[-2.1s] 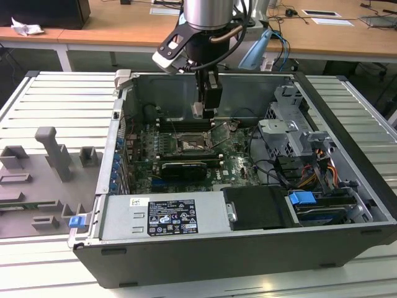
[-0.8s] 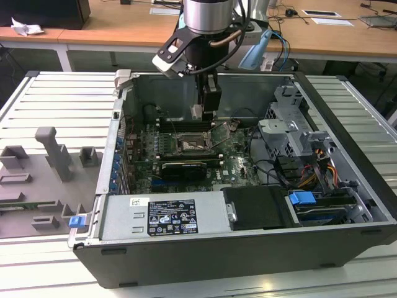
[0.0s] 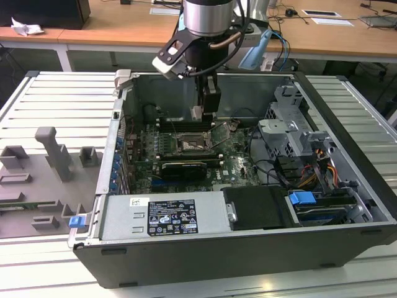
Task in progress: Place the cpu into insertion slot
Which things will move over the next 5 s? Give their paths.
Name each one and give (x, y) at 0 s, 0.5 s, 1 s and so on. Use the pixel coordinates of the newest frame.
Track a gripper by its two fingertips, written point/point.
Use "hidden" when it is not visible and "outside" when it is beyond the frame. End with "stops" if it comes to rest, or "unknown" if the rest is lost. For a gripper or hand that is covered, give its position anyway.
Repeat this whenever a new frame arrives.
square silver CPU chip: (202, 113) (202, 115) (202, 116) (202, 118) (202, 120) (202, 122) (201, 124) (201, 126) (201, 127) (199, 131) (198, 132)
gripper: (206, 123)/(203, 110) (206, 124)/(203, 111) (206, 125)/(202, 112) (206, 127)/(202, 113) (205, 130)/(202, 116) (205, 132)/(202, 118) (205, 134)/(202, 120) (205, 135)/(201, 122) (205, 137)/(201, 123) (203, 141)/(200, 127) (201, 141)/(198, 128)

